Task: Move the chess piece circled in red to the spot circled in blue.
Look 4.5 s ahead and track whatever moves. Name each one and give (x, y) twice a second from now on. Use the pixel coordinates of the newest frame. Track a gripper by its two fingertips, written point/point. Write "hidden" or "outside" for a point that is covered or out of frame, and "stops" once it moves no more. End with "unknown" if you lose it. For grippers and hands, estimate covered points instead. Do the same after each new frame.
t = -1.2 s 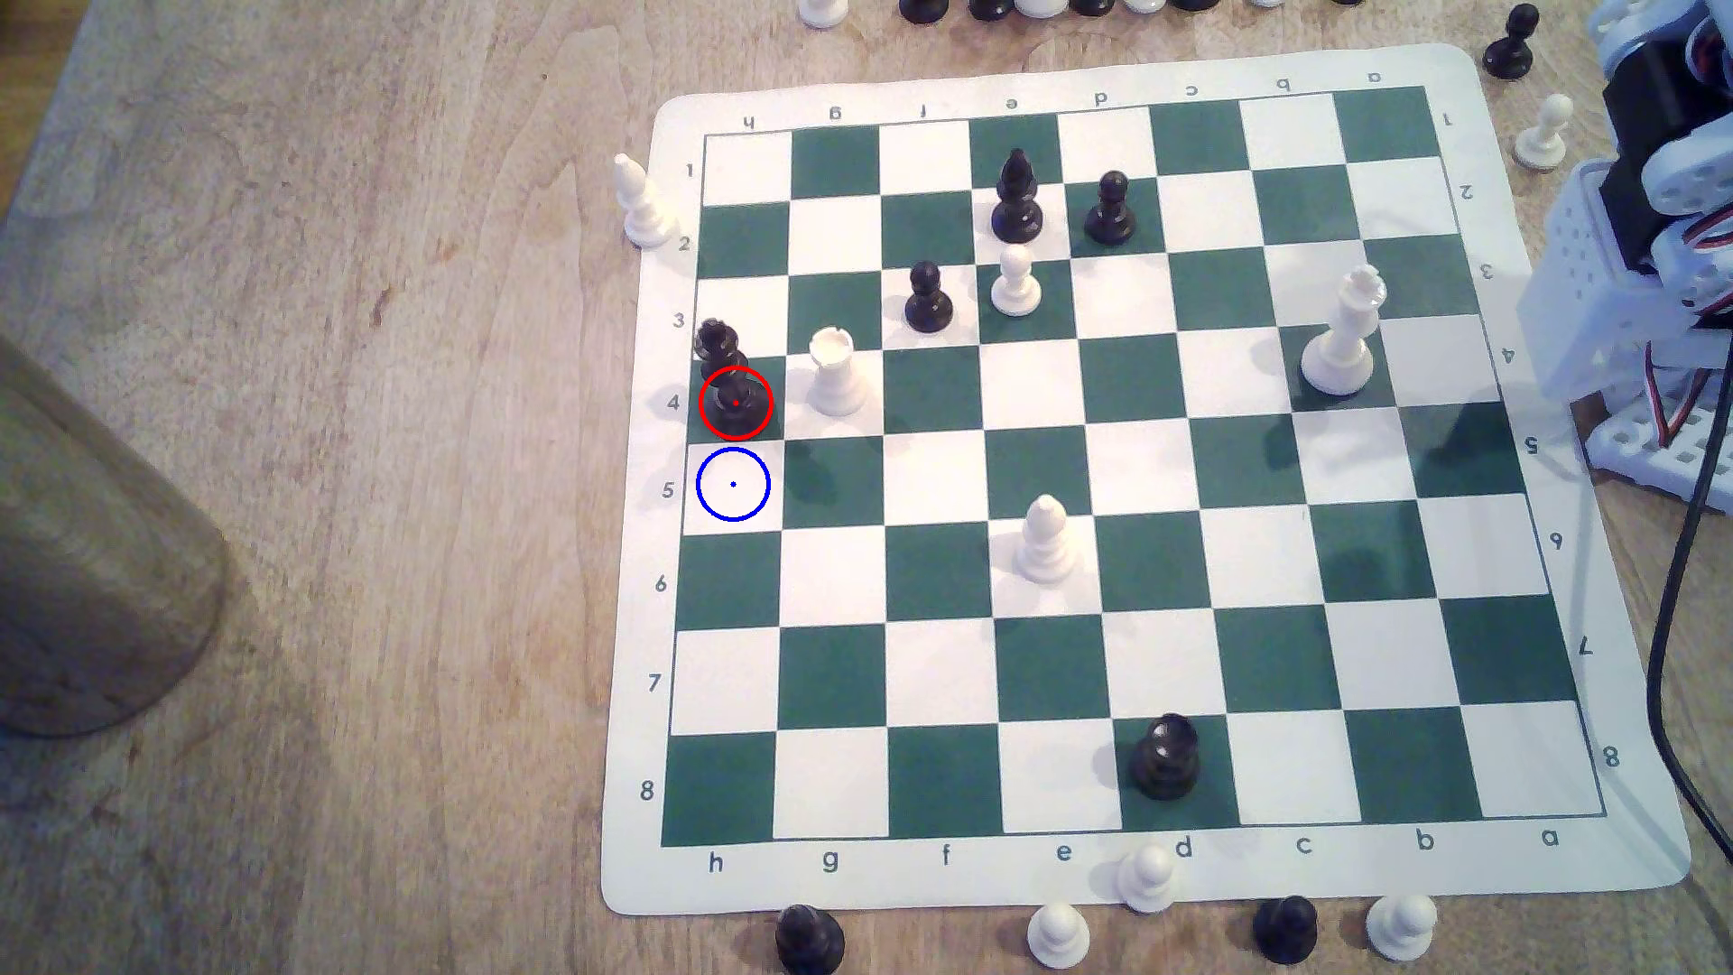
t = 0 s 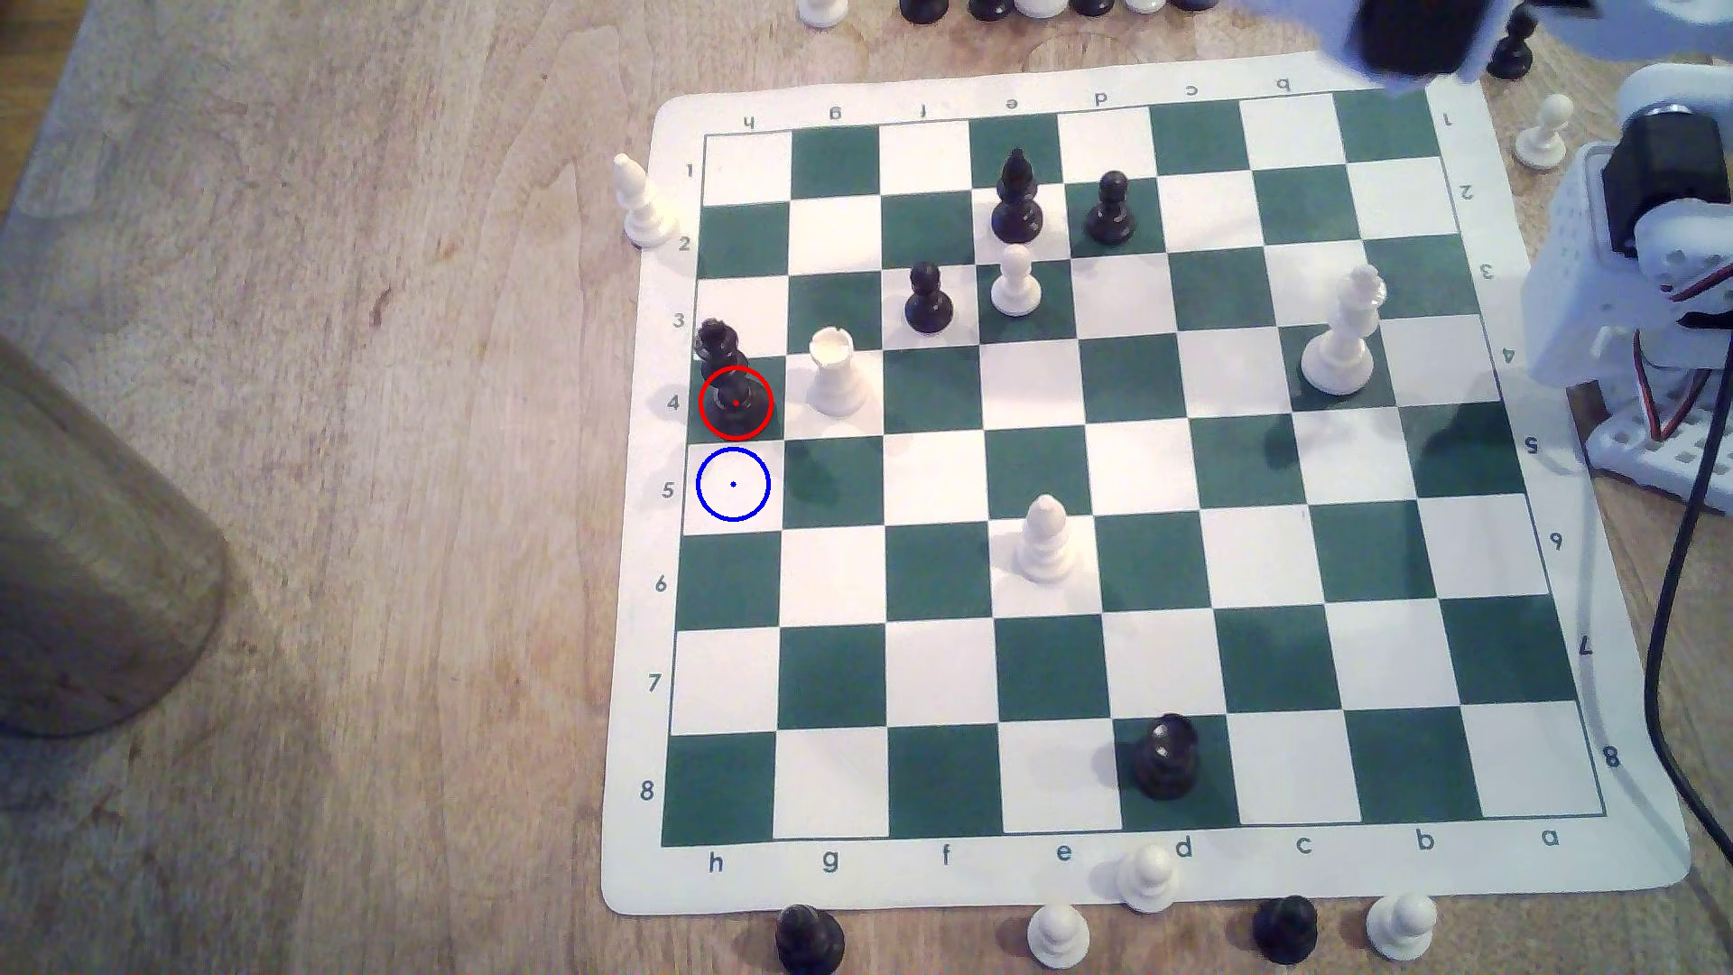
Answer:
black chess king: (728, 382) (728, 382) (728, 382) (728, 382) (728, 382) (728, 382) (729, 382) (728, 386) (714, 409) (710, 436)
gripper: (1060, 2)/(1060, 1) (920, 172)/(920, 134) (766, 264)/(773, 225) (731, 323)/(743, 271) (730, 368)/(742, 317) (709, 364)/(724, 319) (710, 378)/(721, 342) (707, 382)/(711, 366) (682, 415)/(685, 398) (675, 433)/(678, 416)

